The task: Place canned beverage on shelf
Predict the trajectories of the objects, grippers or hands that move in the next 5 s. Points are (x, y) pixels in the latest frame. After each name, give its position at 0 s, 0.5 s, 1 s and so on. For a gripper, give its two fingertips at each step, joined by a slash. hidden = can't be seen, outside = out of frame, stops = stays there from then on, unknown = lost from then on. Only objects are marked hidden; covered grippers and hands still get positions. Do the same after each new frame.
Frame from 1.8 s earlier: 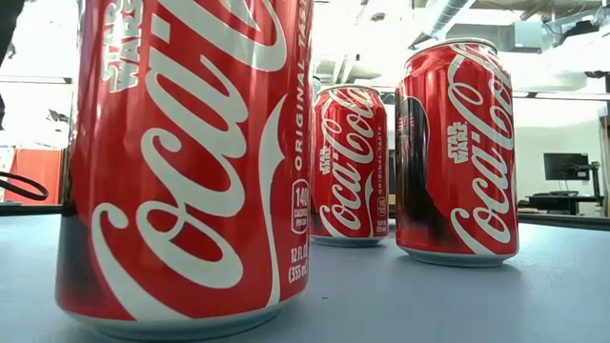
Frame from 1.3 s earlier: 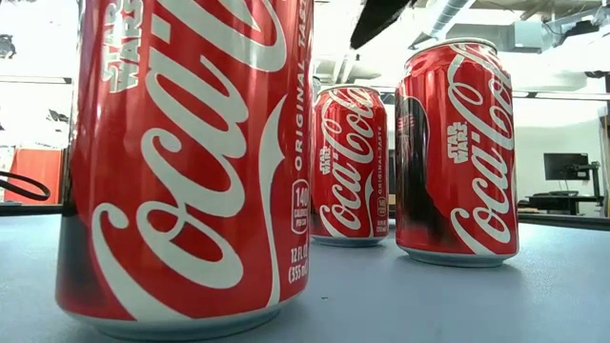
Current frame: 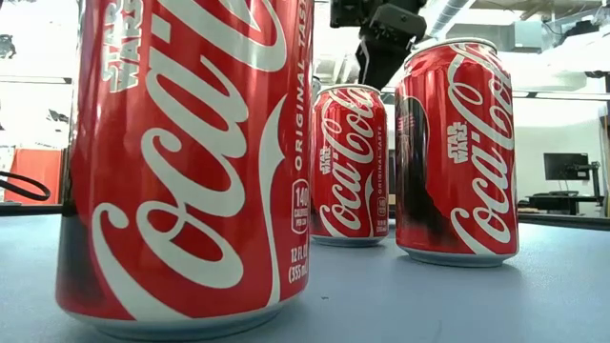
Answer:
right gripper: (362, 97)/(370, 99) (362, 97)/(370, 99) (343, 101)/(351, 103) (357, 108)/(364, 110) (365, 104)/(373, 105) (367, 82)/(373, 81) (375, 82)/(381, 82) (387, 97)/(395, 99) (397, 110)/(405, 113) (392, 110)/(401, 114) (391, 108)/(400, 111)

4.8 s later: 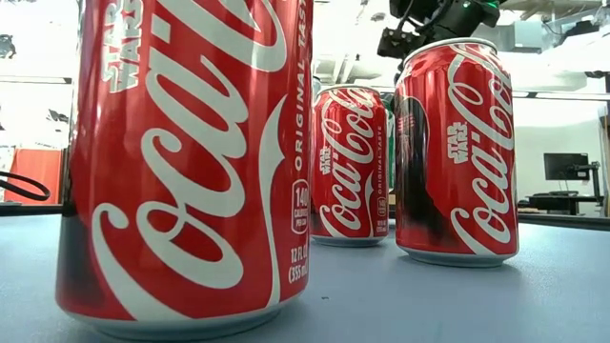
right gripper: (387, 107)/(396, 111) (397, 109)/(405, 112) (397, 109)/(406, 112) (389, 116)/(397, 118) (401, 115)/(409, 117) (381, 110)/(389, 113) (381, 115)/(388, 118) (382, 126)/(389, 128) (379, 139)/(387, 141) (371, 146)/(380, 148) (368, 145)/(377, 147)

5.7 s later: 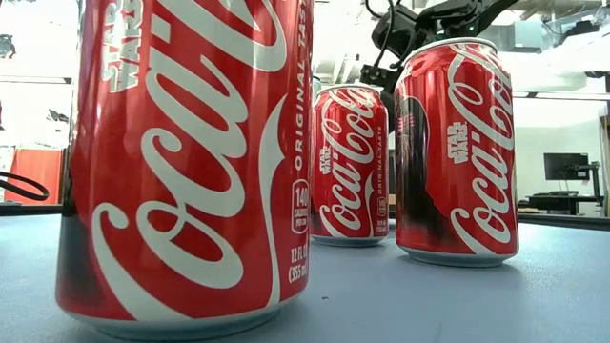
red Coca-Cola can: (349, 166) (349, 166) (349, 166) (349, 166) (349, 166) (349, 166) (349, 166) (349, 166) (341, 164) (344, 118) (365, 44)
left gripper: outside outside outside outside outside (371, 43)/(353, 36) (366, 77)/(346, 69) (362, 89)/(335, 93) (354, 114)/(325, 117) (355, 83)/(330, 83) (378, 10)/(350, 16)
right gripper: (368, 148)/(377, 150) (370, 143)/(379, 145) (385, 91)/(392, 92) outside outside outside outside outside outside outside outside

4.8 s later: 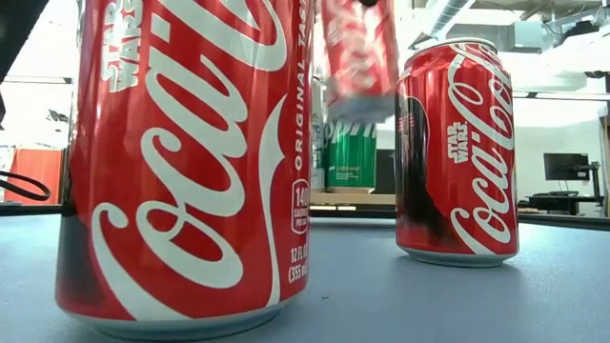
red Coca-Cola can: (358, 50) (376, 35) (390, 100) (390, 121) (391, 143) (392, 155) stops
left gripper: (370, 6)/(345, 11) (390, 15)/(357, 23) (396, 84)/(368, 88) (399, 106)/(371, 107) (401, 129)/(374, 127) (403, 141)/(376, 138) (403, 138)/(378, 136) (404, 135)/(379, 133) (395, 120)/(365, 118) (373, 30)/(353, 43) outside
right gripper: outside outside outside outside outside (590, 39)/(600, 41) (590, 39)/(600, 41) (590, 39)/(600, 41) (553, 45)/(561, 47) (461, 44)/(468, 46) (423, 88)/(432, 90)

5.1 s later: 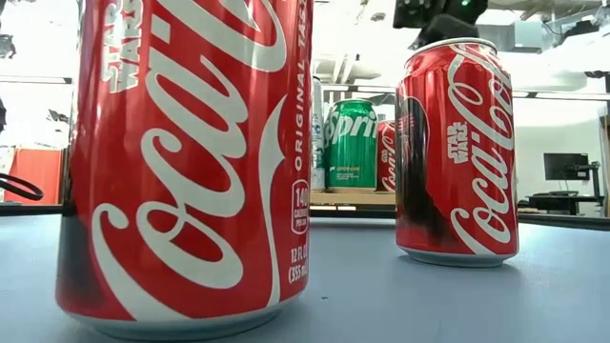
left gripper: outside outside outside outside outside outside outside (465, 8)/(448, 20) (467, 43)/(439, 48) (502, 56)/(428, 71) (510, 82)/(416, 93)
right gripper: (419, 99)/(428, 101) (417, 130)/(425, 132) (412, 142)/(421, 144) outside outside outside outside outside outside outside outside

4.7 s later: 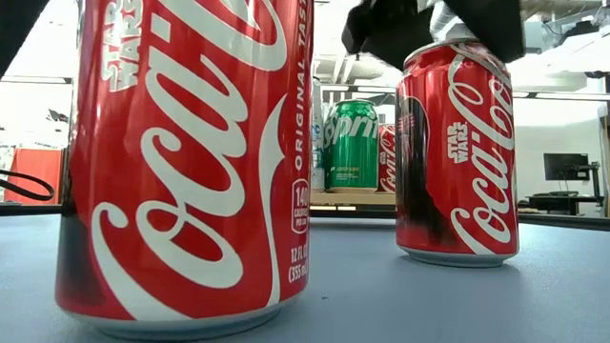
red Coca-Cola can: (456, 154) (449, 145) (434, 120) (435, 100) (429, 103) (418, 121) (407, 139) (404, 148) stops
left gripper: (517, 61)/(423, 80) (499, 77)/(413, 87) (473, 65)/(405, 72) (461, 53)/(407, 63) (448, 62)/(403, 71) (436, 86)/(394, 90) (424, 110)/(386, 109) (422, 121)/(384, 116) (422, 124)/(384, 119) (421, 125)/(389, 118) (420, 125)/(396, 116)

